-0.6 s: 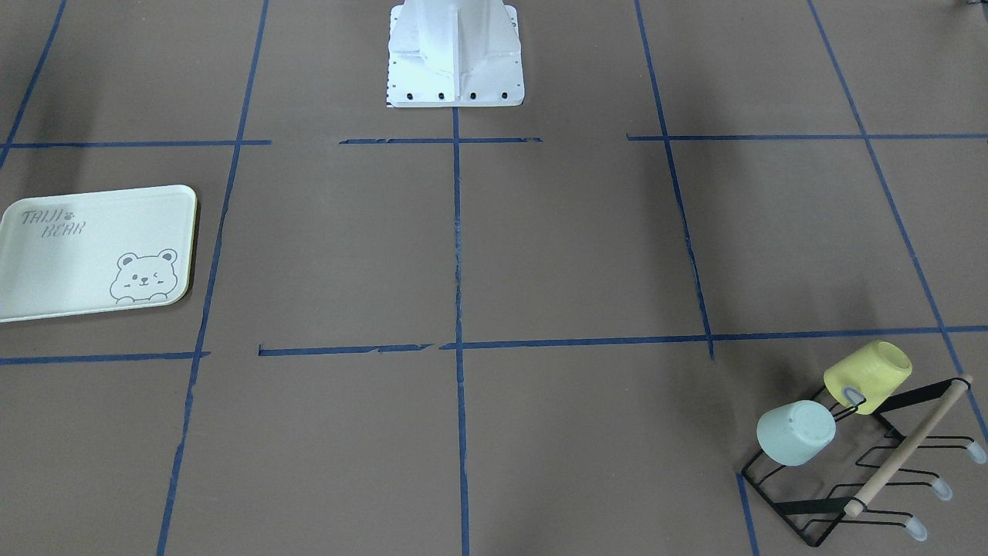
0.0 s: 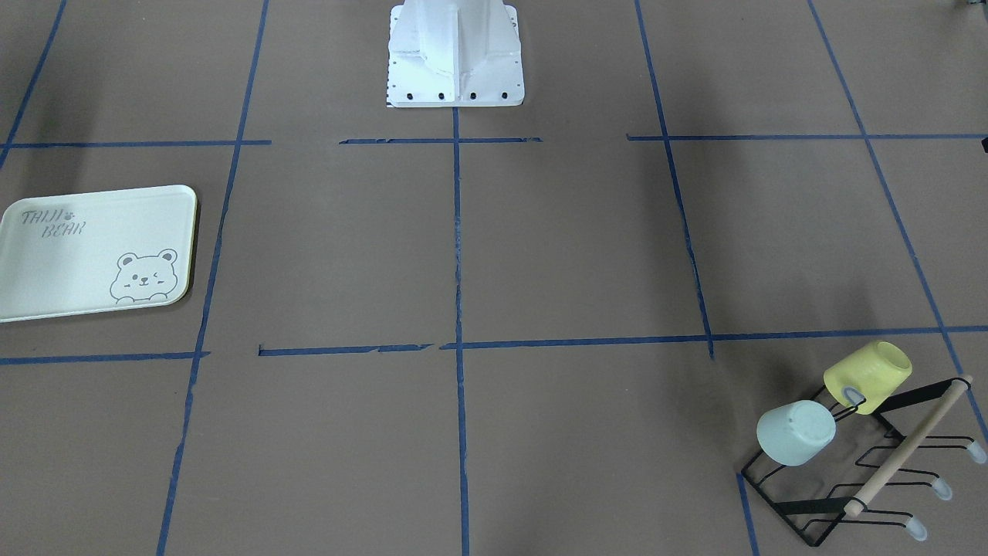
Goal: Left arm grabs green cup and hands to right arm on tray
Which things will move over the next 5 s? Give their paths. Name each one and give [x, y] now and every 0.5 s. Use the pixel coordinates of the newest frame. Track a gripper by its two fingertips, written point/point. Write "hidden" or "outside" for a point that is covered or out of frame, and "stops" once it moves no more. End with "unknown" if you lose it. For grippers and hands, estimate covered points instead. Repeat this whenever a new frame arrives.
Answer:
robot's left gripper: outside/[985, 148] outside/[983, 147] outside/[955, 163] [965, 234]/[906, 232] [893, 318]/[830, 330] [865, 357]/[804, 382] [848, 387]/[786, 410] [844, 415]/[783, 439] [840, 419]/[779, 442] [843, 425]/[784, 445] [834, 432]/[790, 447]

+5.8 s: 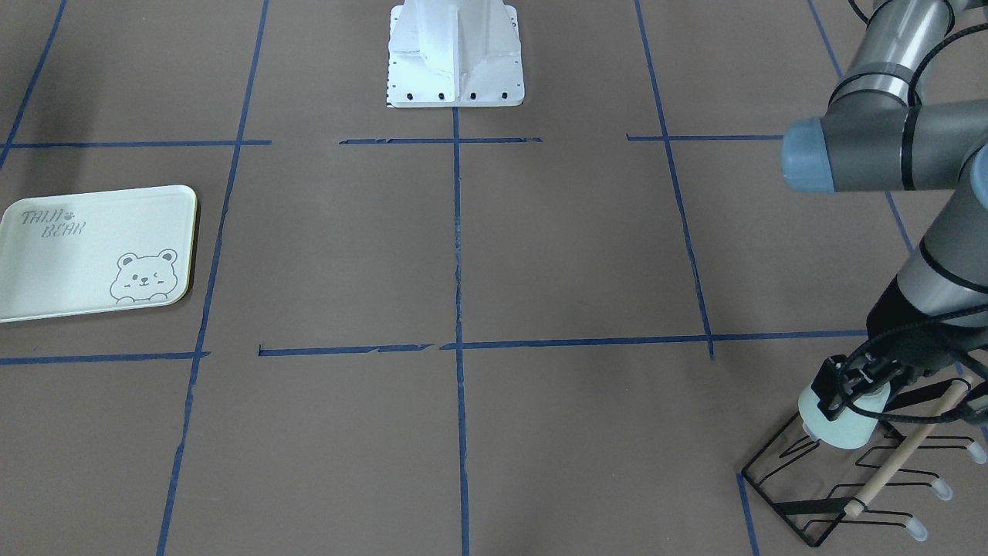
pale green cup: [843, 412] [759, 338] [673, 278] [584, 231] [495, 184] [473, 150] [481, 117] [497, 83] [493, 57] [476, 36] [460, 17]
robot's left gripper: [875, 399]/[827, 414] [822, 323]/[775, 336] [665, 263]/[624, 272] [549, 208]/[513, 211] [511, 183]/[481, 183] [486, 154]/[468, 153] [493, 120]/[488, 119] [508, 80]/[516, 95] [492, 43]/[501, 66] [471, 19]/[475, 43] [462, 13]/[466, 37]
robot's right gripper: outside outside [62, 213]/[4, 237] [206, 225]/[147, 246] [359, 123]/[306, 147] outside/[369, 50] outside/[370, 26] outside/[387, 23] outside/[410, 9] outside/[420, 4] outside

